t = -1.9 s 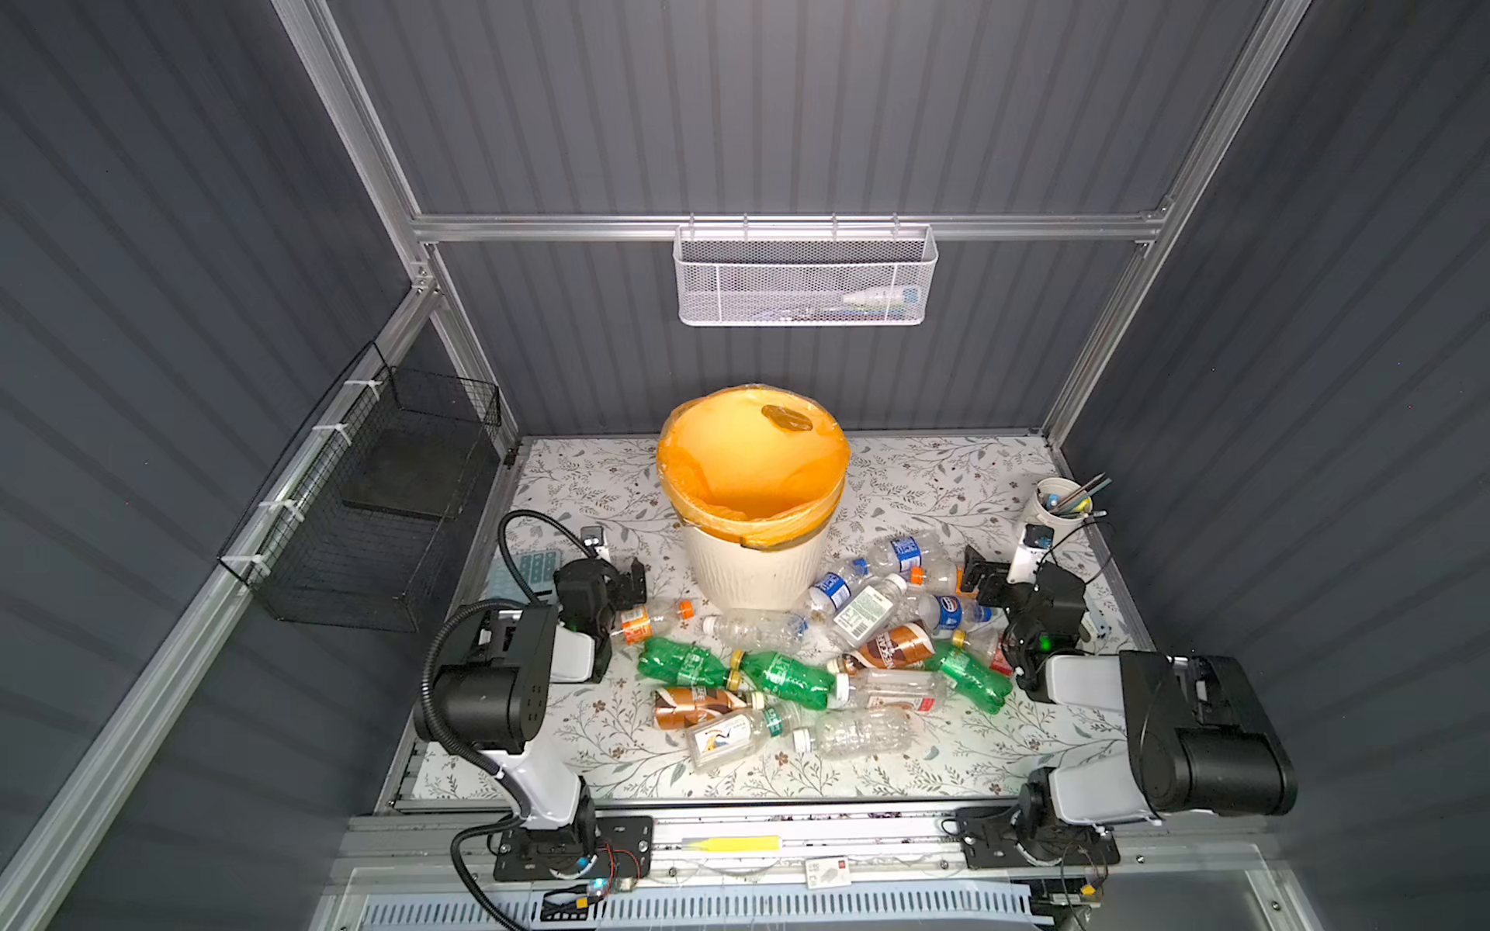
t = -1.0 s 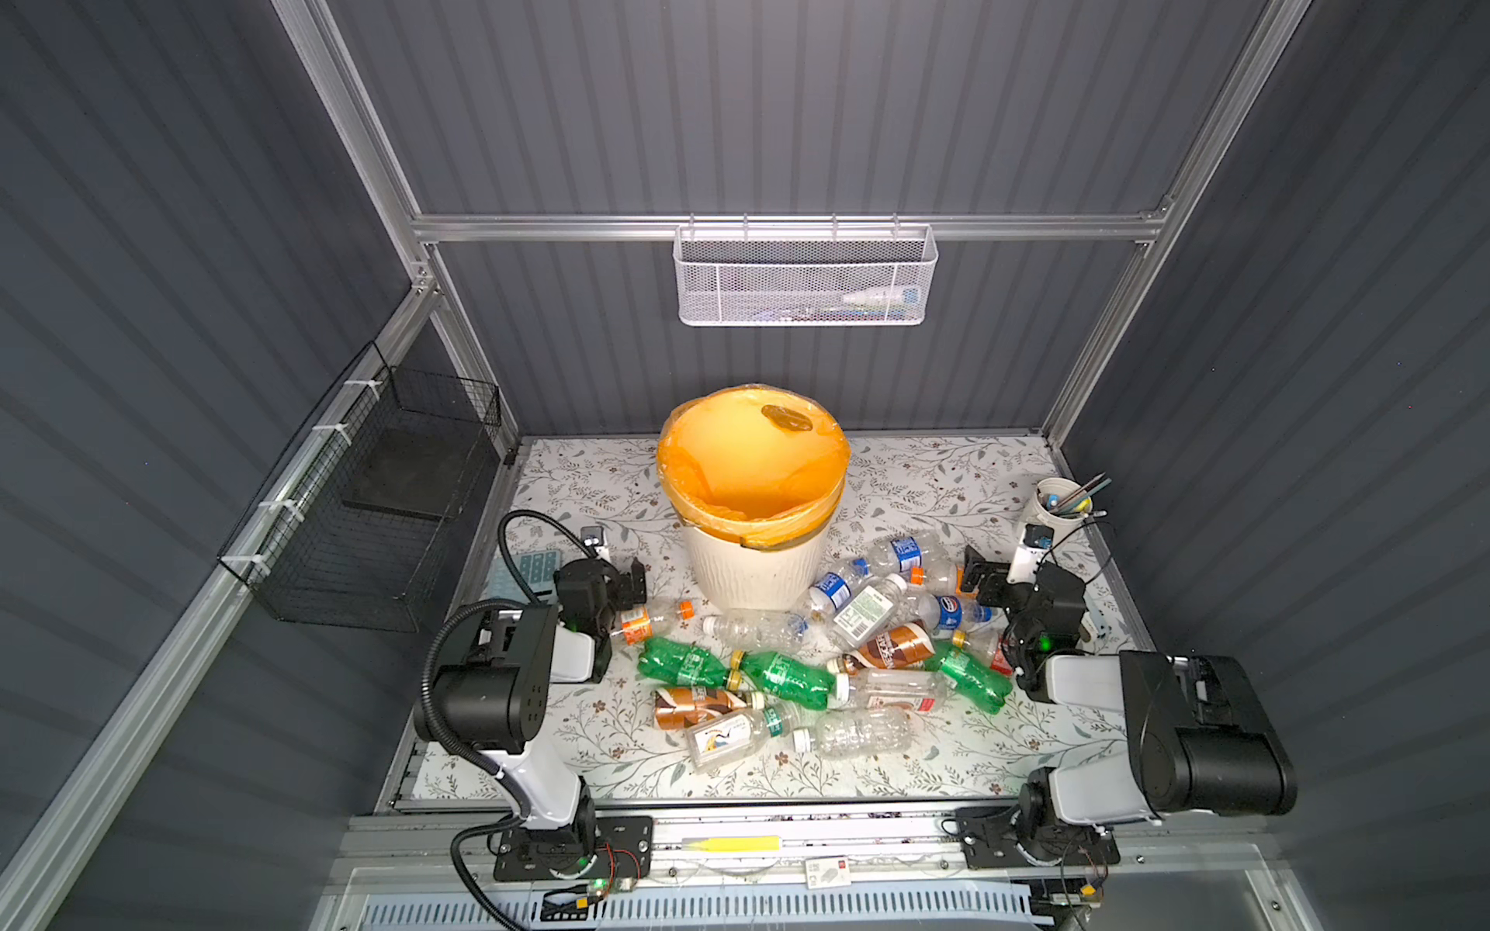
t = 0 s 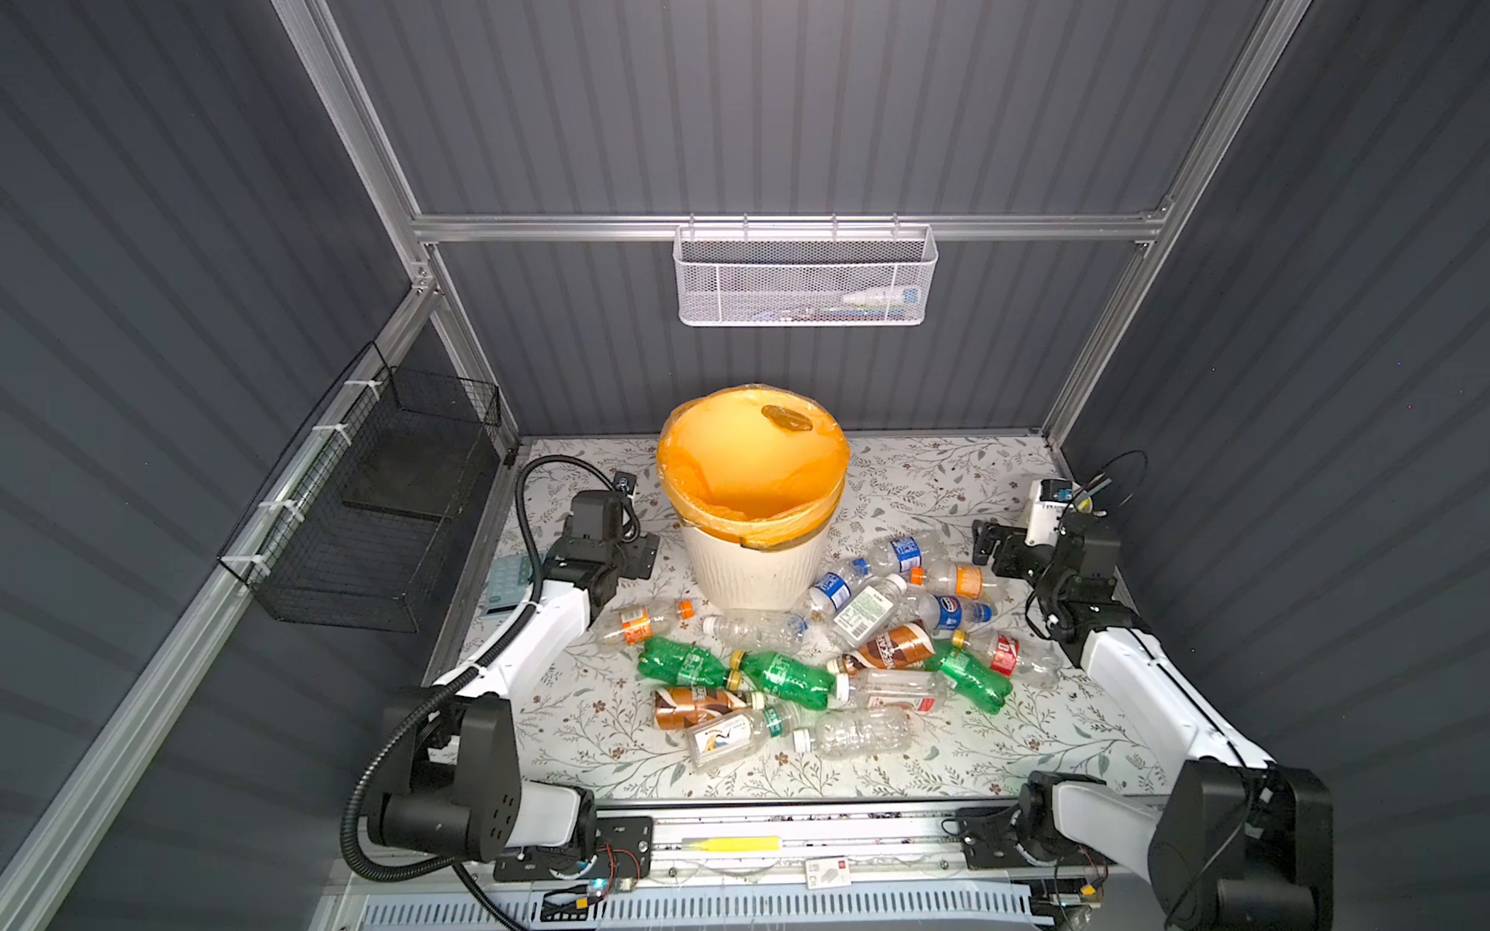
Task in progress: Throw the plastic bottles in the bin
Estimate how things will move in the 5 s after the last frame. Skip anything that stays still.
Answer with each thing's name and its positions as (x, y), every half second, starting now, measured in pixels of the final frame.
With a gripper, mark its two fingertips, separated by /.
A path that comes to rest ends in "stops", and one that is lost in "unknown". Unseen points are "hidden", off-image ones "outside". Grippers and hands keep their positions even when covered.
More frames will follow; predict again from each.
clear bottle with orange cap: (645, 621) (645, 621) (645, 621) (645, 621) (640, 609) (636, 598) (573, 471) (520, 353) (759, 477) hidden hidden
robot's left gripper: (586, 528)/(642, 541) (603, 554)/(642, 594) (619, 579)/(649, 618) (621, 593)/(649, 630) (621, 605)/(646, 634) (629, 591)/(650, 610) (591, 539)/(620, 547) (497, 333)/(541, 332) (701, 423)/(763, 439) (607, 394)/(687, 411) (616, 473)/(688, 485)
robot's right gripper: (978, 523)/(1035, 528) (973, 531)/(1028, 536) (969, 536)/(1024, 540) (969, 536)/(1023, 541) (969, 537)/(1023, 542) (968, 538)/(1022, 543) (970, 536)/(1024, 542) (987, 517)/(1045, 524) (979, 513)/(1034, 521) (994, 523)/(1051, 540) (977, 561)/(1027, 587)

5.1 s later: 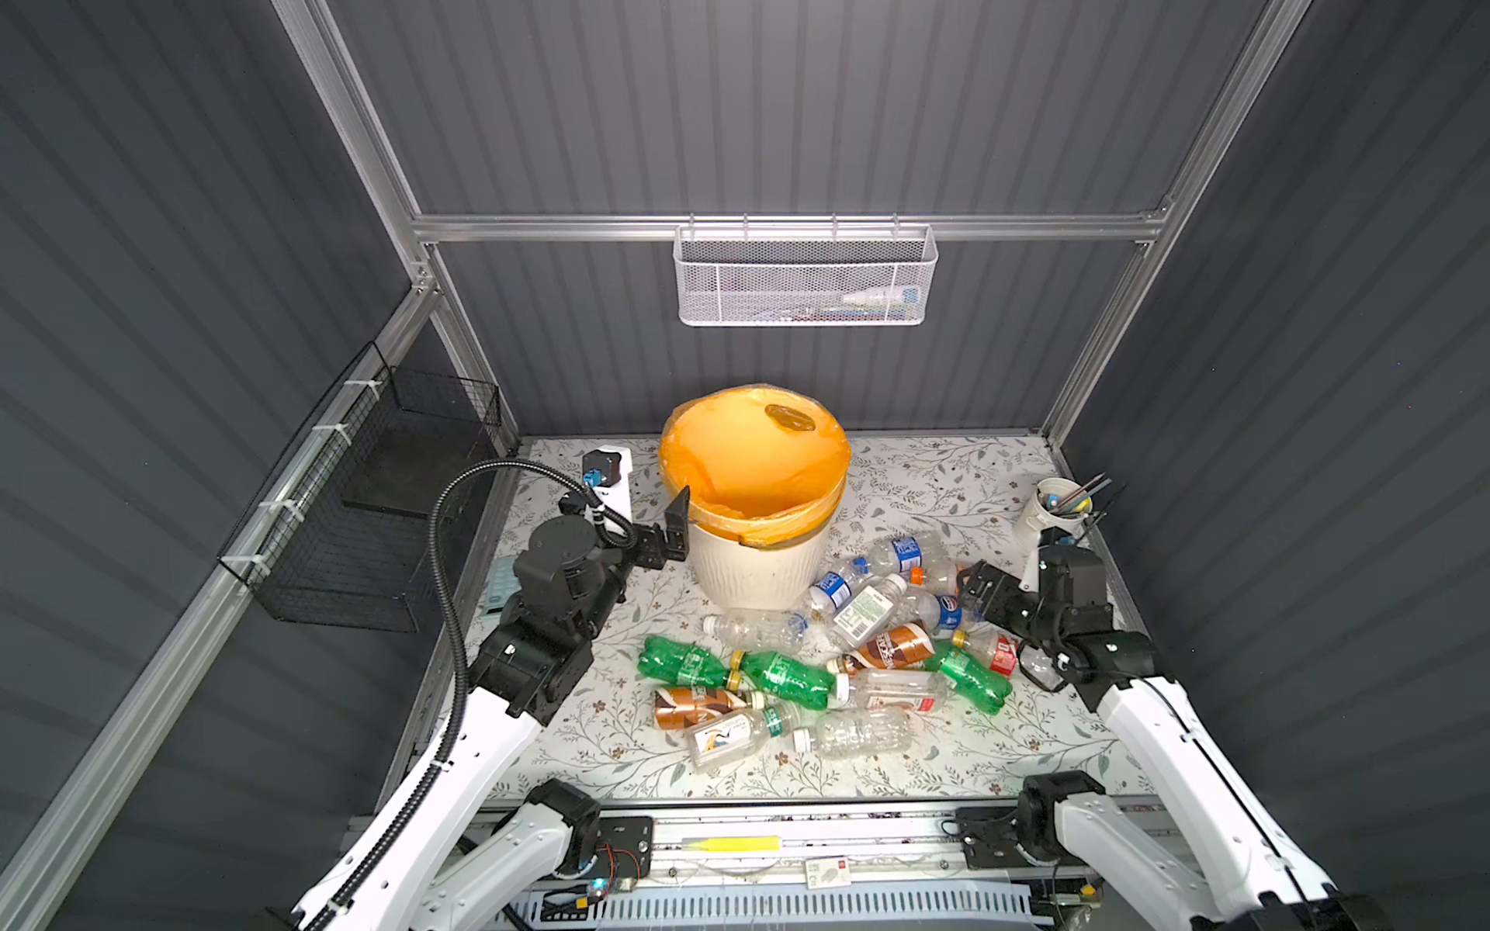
clear unlabelled bottle: (857, 733) (857, 733) (857, 733) (856, 735) (855, 739) (857, 598) (943, 386) (736, 500) hidden hidden hidden
robot's left gripper: (615, 478)/(687, 490) (591, 498)/(664, 499) (568, 511)/(639, 502) (563, 517)/(634, 507) (562, 520)/(633, 510) (563, 529)/(634, 520) (572, 541)/(641, 536) (578, 539)/(647, 539) (618, 537)/(687, 553) (720, 608)/(775, 656) (718, 695)/(772, 739)
robot's right gripper: (962, 574)/(1014, 598) (865, 645)/(916, 613) (832, 740)/(854, 680) (830, 772)/(840, 714) (845, 771)/(849, 729) (833, 604)/(857, 569) (912, 393)/(956, 366) (807, 444)/(858, 414) (916, 485)/(979, 467) (975, 508)/(1039, 510) (969, 513)/(1028, 518)

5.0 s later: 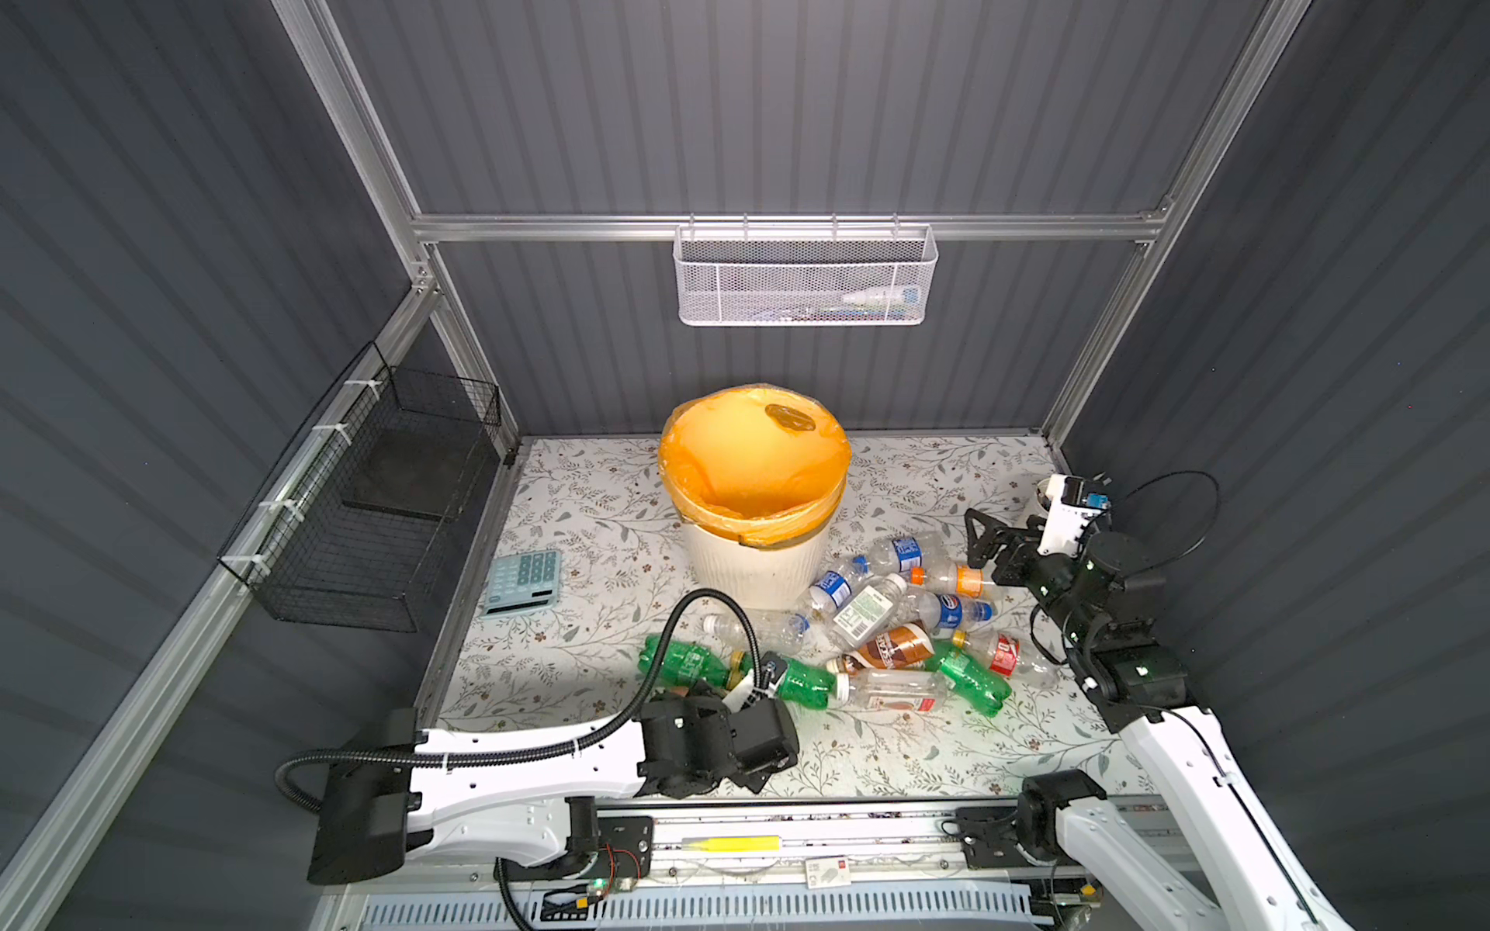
clear bottle with white label and green neck: hidden hidden hidden hidden (755, 527) (726, 408) (759, 507) hidden hidden hidden hidden
robot's left gripper: (716, 699)/(769, 742) (714, 720)/(764, 760) (725, 736)/(760, 765) (745, 720)/(772, 743) (694, 501)/(739, 528) (697, 398)/(743, 413) (643, 360)/(725, 389) (641, 483)/(711, 492) (607, 508)/(678, 508) (596, 543)/(666, 537) (592, 551)/(661, 544)
robot's right gripper: (969, 513)/(1028, 517) (962, 511)/(1017, 517) (964, 512)/(1017, 519) (981, 509)/(1035, 519) (1000, 504)/(1055, 515) (988, 503)/(1038, 513) (1004, 516)/(1057, 530) (985, 570)/(1032, 595) (900, 626)/(954, 616) (860, 668)/(901, 624) (860, 706)/(881, 658)

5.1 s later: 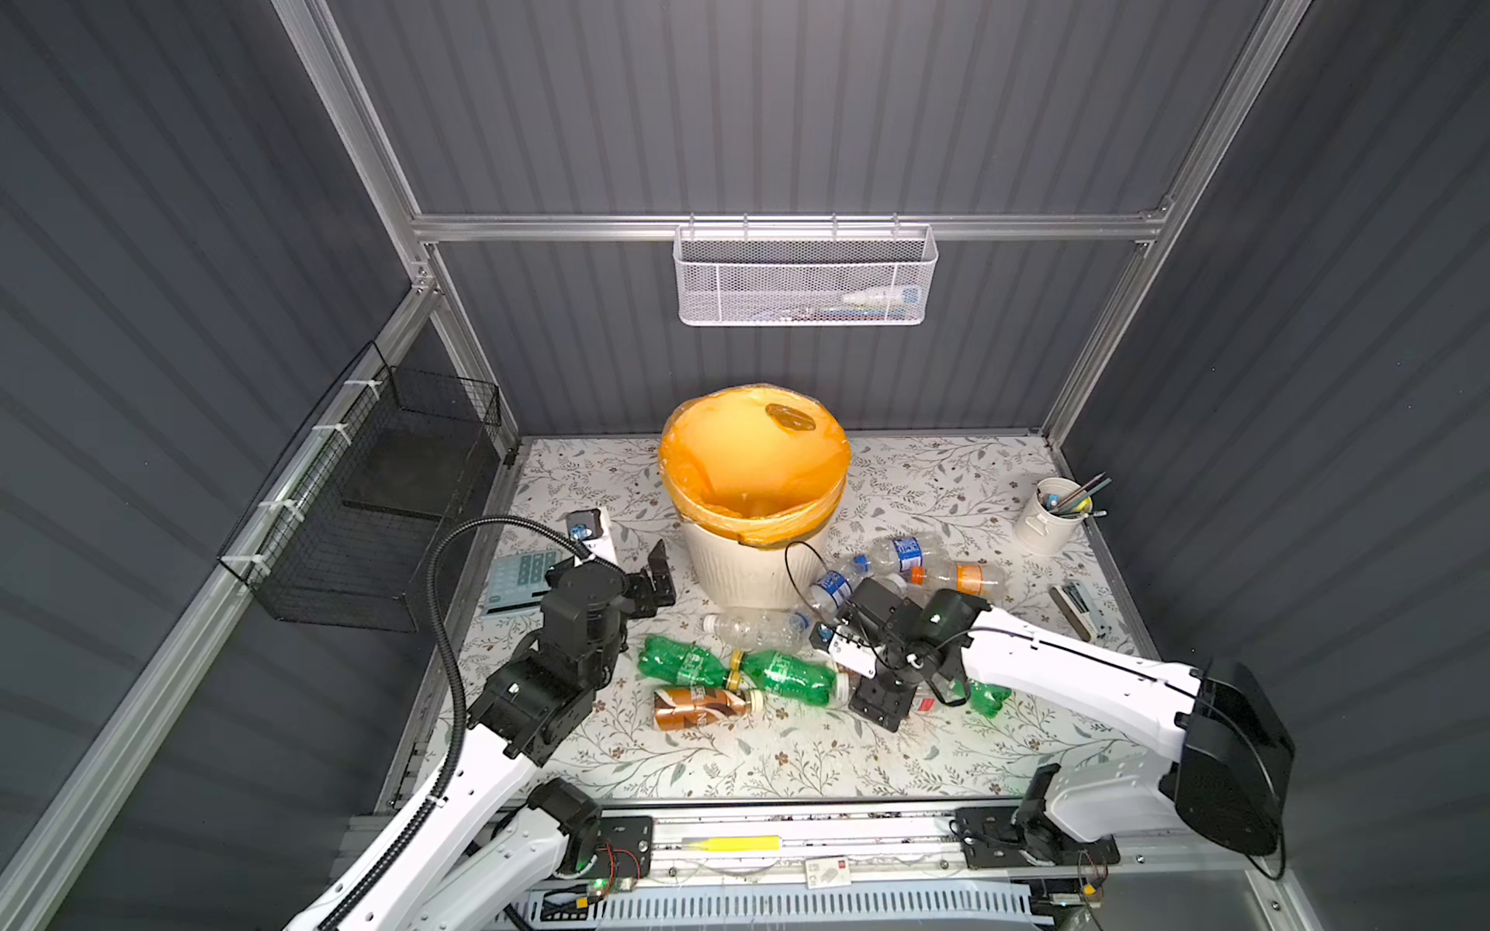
clear bottle with red and white label: (889, 691) (891, 699) (893, 713) (927, 627) (962, 485) (835, 479) (756, 485) stops
robot's left gripper: (592, 552)/(661, 545) (590, 557)/(660, 550) (587, 560)/(657, 553) (590, 567)/(659, 559) (598, 580)/(664, 573) (604, 586)/(669, 580) (630, 582)/(696, 593) (723, 611)/(770, 661) (741, 637)/(766, 701) (703, 664)/(706, 733) (698, 683)/(701, 741)
robot's right gripper: (860, 709)/(879, 662) (864, 718)/(879, 676) (866, 717)/(875, 692) (862, 674)/(874, 650) (1000, 447)/(1037, 432) (761, 407)/(804, 379) (931, 403)/(1002, 378) (956, 503)/(1019, 503) (972, 515)/(1032, 522) stops

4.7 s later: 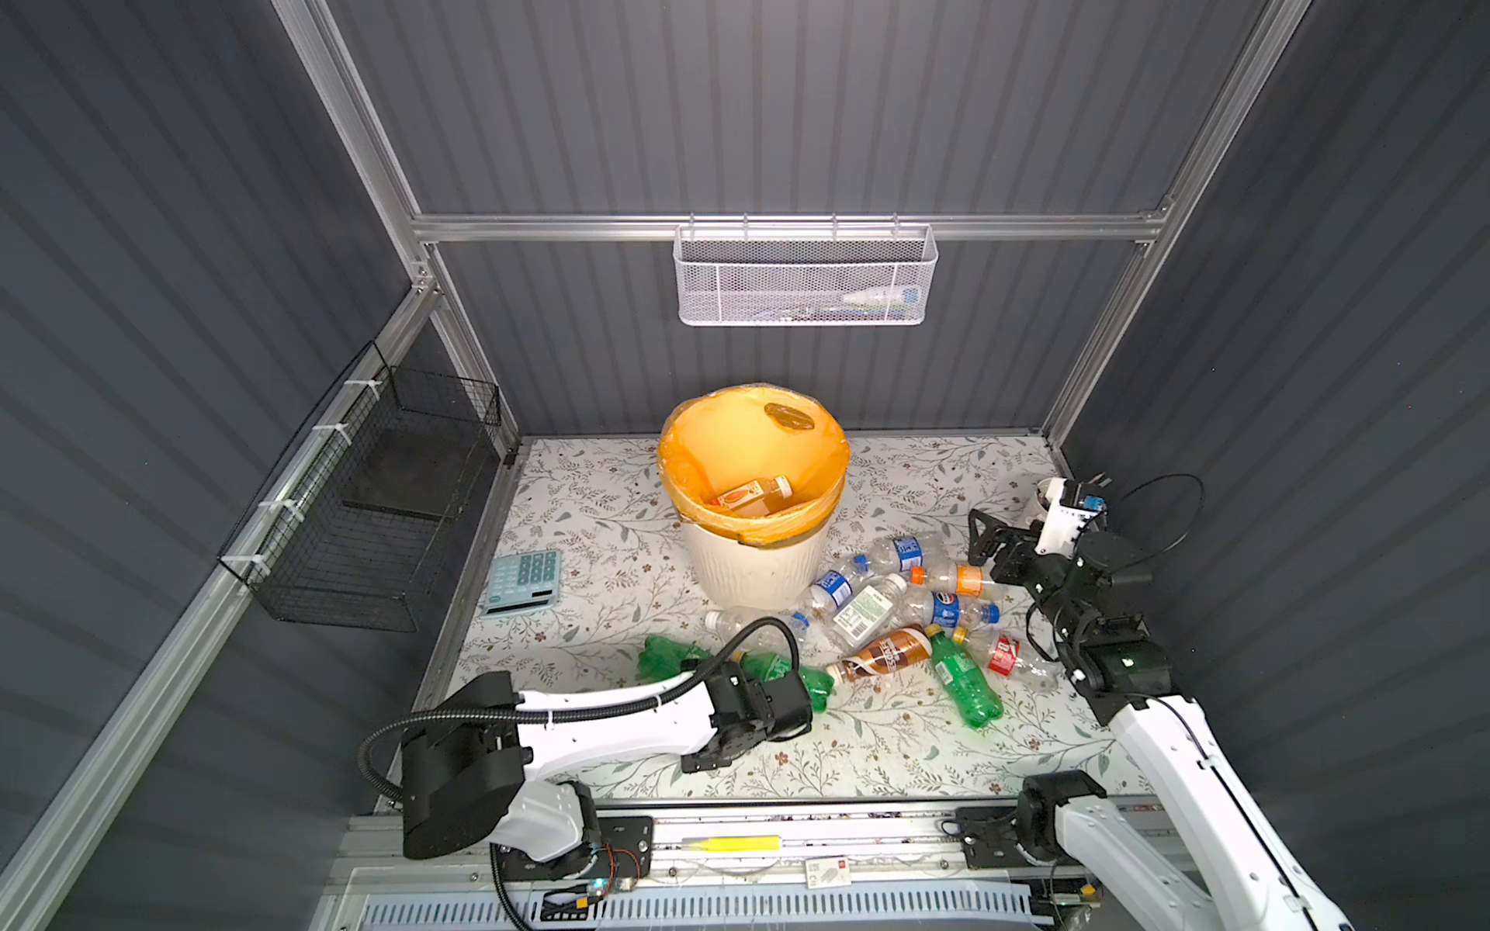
brown bottle: hidden hidden (708, 726) hidden (663, 484) hidden (754, 500) hidden hidden hidden hidden
robot's left gripper: (697, 672)/(698, 738) (699, 691)/(701, 743) (702, 708)/(704, 744) (726, 672)/(733, 708) (675, 496)/(714, 530) (729, 407)/(765, 429) (644, 364)/(731, 411) (682, 458)/(750, 494) (654, 478)/(726, 509) (651, 487)/(722, 516) (650, 498)/(720, 525)
robot's right gripper: (973, 513)/(1031, 521) (974, 515)/(1030, 523) (982, 515)/(1037, 525) (985, 514)/(1040, 524) (992, 509)/(1047, 519) (985, 510)/(1037, 519) (990, 518)/(1044, 530) (984, 564)/(1033, 588) (941, 625)/(986, 646) (933, 645)/(979, 665) (931, 662)/(972, 676)

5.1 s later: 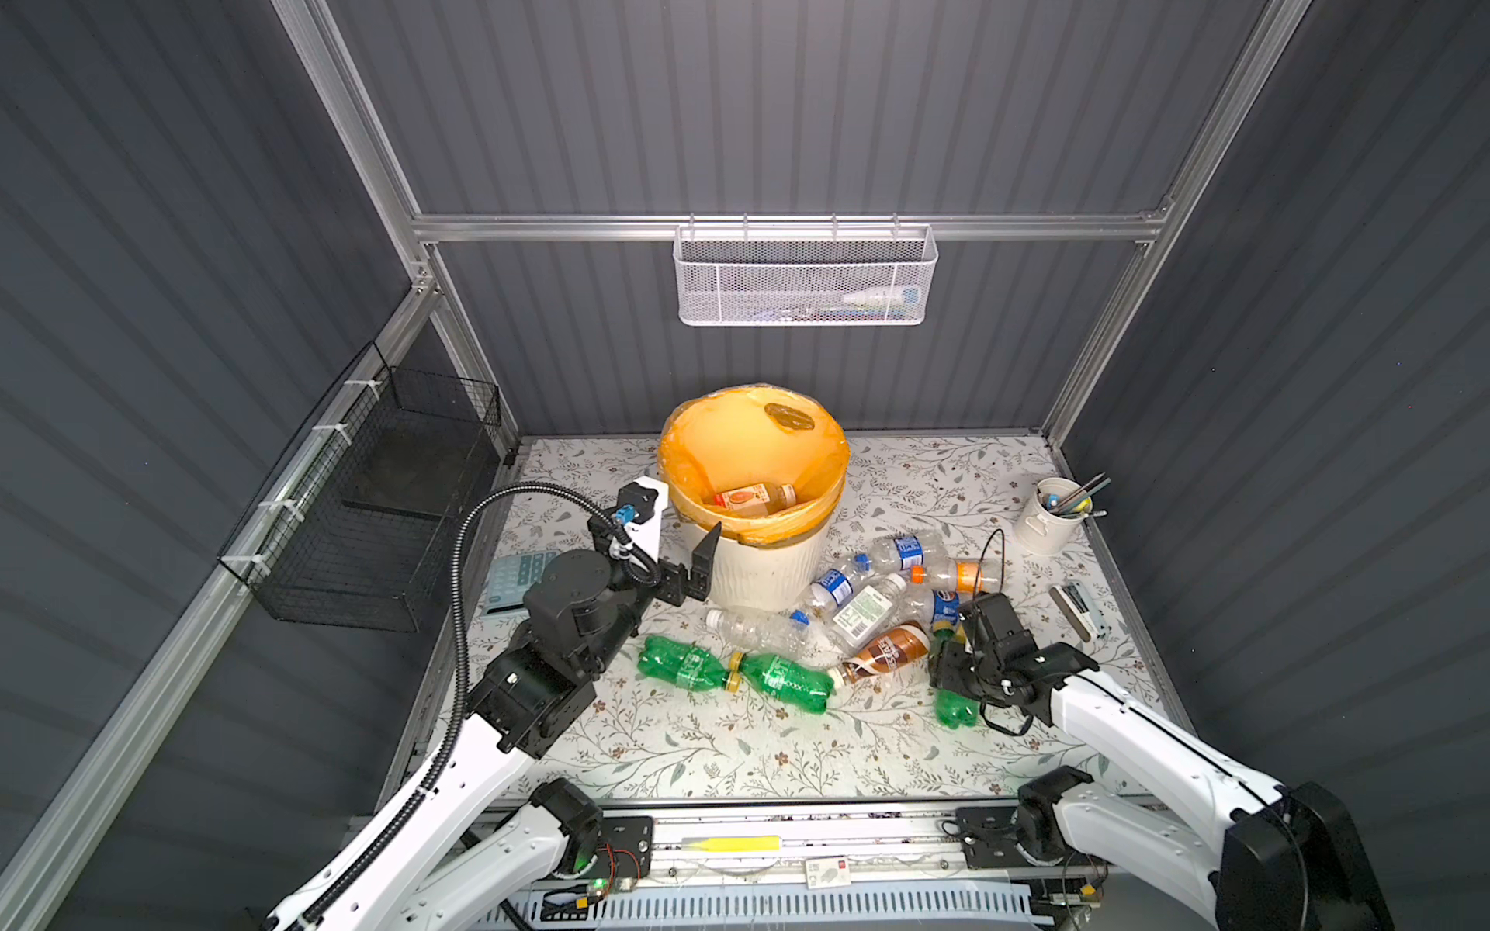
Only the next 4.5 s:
green bottle with yellow cap: (952, 680) (956, 639) (988, 481) (934, 347) hidden hidden hidden hidden hidden hidden
robot's left gripper: (648, 499)/(718, 526) (645, 506)/(715, 530) (628, 539)/(697, 551) (630, 557)/(697, 567) (633, 561)/(699, 574) (654, 566)/(717, 584) (656, 572)/(718, 591) (655, 573)/(717, 593) stops
robot's right gripper: (933, 663)/(968, 674) (934, 640)/(966, 647) (1023, 474)/(1063, 480) (804, 384)/(843, 373) (933, 390)/(1001, 377) (988, 565)/(1041, 595) (930, 624)/(968, 663) (899, 627)/(932, 664) (896, 641)/(920, 670) (912, 632)/(930, 652)

